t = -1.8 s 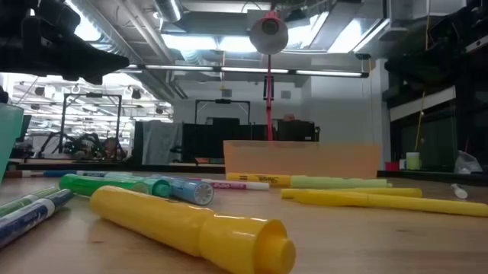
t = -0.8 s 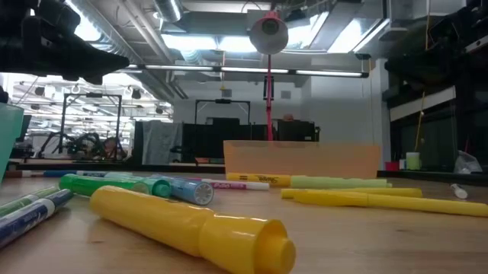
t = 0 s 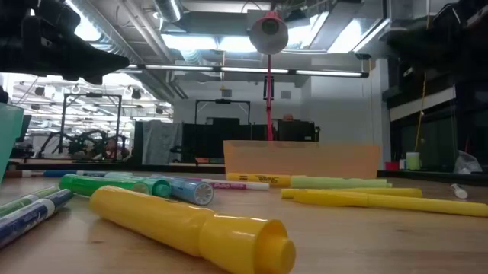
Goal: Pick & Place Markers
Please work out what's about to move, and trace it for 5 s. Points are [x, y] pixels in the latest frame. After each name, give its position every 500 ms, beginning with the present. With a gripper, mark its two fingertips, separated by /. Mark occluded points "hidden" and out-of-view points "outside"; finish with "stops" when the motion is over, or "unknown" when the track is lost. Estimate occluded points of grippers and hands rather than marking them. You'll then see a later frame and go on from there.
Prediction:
robot's right gripper: [389, 42]/[387, 44] outside outside outside outside outside outside [361, 23]/[358, 25] [409, 61]/[405, 62] [427, 72]/[422, 73] [464, 111]/[458, 112]

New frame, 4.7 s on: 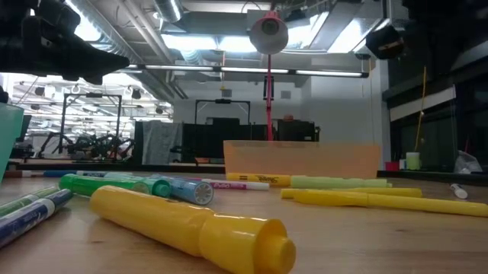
robot's right gripper: [440, 84]/[434, 85] [468, 126]/[462, 126] [477, 153]/[470, 154] [482, 164]/[451, 164] [475, 180]/[444, 177] [469, 194]/[439, 189] [466, 203]/[437, 198] [470, 203]/[451, 201] [469, 203]/[460, 202] [469, 203]/[462, 202] [471, 203]/[464, 202]

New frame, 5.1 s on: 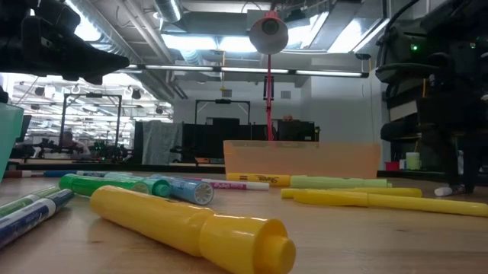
white marker with red cap: [453, 190] [451, 190] [448, 190] [439, 187] [412, 176] [391, 138] [361, 82] [342, 65] [318, 60] [312, 63] [315, 74]
robot's right gripper: [471, 203]/[464, 202] [467, 201]/[460, 201] [460, 198]/[454, 197] [459, 197]/[452, 197] [430, 186]/[424, 185] [411, 152]/[406, 152] [372, 98]/[368, 99] [357, 74]/[353, 76] [321, 66]/[319, 67] [322, 76]/[320, 76] [322, 78]/[320, 79]

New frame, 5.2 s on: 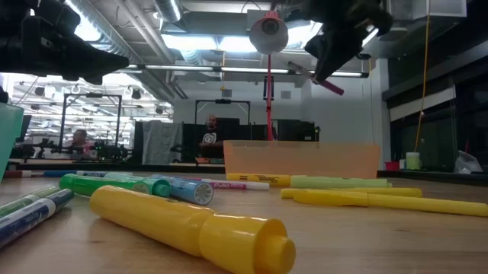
white marker with red cap: [316, 78] [306, 113] [295, 141] [285, 139] hidden hidden hidden hidden hidden hidden hidden
robot's right gripper: [315, 85]/[314, 85] [305, 119]/[304, 119] [297, 145]/[296, 145] [288, 141]/[287, 141] [288, 141]/[287, 141] [287, 137]/[286, 136] [284, 104]/[282, 105] [293, 90]/[289, 92] [305, 80]/[297, 83] [311, 74]/[303, 78] [310, 73]/[304, 79]

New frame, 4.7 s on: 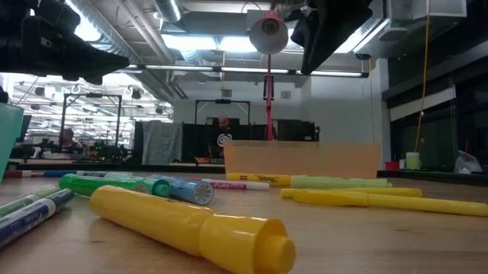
thin yellow marker: [352, 193] [352, 193] [352, 193] [352, 193] [352, 193] [352, 193] [352, 193] [352, 193] [350, 193] [350, 180] [350, 159]
robot's right gripper: [310, 73]/[304, 79] [310, 73]/[305, 79] [322, 71]/[315, 78] [332, 97]/[323, 103] [340, 115]/[328, 122] [358, 158]/[335, 159] [365, 197]/[344, 191] [363, 213]/[344, 205] [358, 212]/[345, 206] [353, 210]/[351, 209] [355, 198]/[352, 197]

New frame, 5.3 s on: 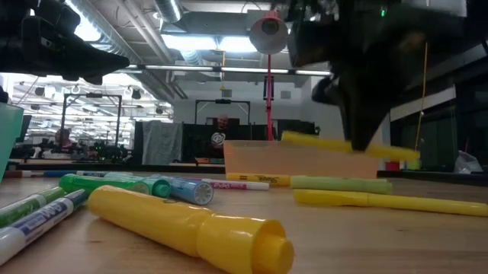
robot's right gripper: [353, 157]/[351, 157] [383, 79]/[380, 81] outside outside outside outside outside outside outside [448, 45]/[424, 68] [362, 60]/[362, 79]

